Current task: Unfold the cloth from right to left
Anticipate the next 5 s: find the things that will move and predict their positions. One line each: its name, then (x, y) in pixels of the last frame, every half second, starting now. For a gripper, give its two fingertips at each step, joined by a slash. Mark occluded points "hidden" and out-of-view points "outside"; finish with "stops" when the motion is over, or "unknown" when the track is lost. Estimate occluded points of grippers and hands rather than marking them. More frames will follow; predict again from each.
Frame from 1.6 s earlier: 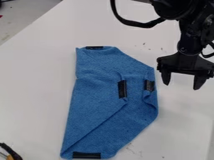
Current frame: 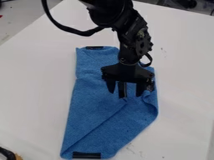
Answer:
blue cloth with black tabs: (107, 102) (107, 102) (107, 102) (108, 102) (109, 101) (110, 101) (110, 101) (110, 101) (107, 101) (104, 101) (101, 101)
black robot gripper: (112, 93)/(138, 97) (118, 92)/(133, 94) (116, 91)/(141, 93) (119, 92)/(137, 93) (122, 93)/(134, 93) (124, 94)/(133, 93) (123, 93)/(140, 92) (124, 94)/(130, 93) (102, 95)/(105, 94) (76, 96)/(78, 95) (49, 97)/(51, 96)

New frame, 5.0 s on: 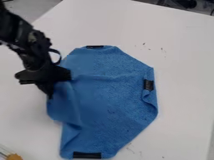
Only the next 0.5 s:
blue cloth with black tabs: (101, 101) (93, 103)
black robot gripper: (49, 97)/(51, 96) (27, 105)/(29, 104)

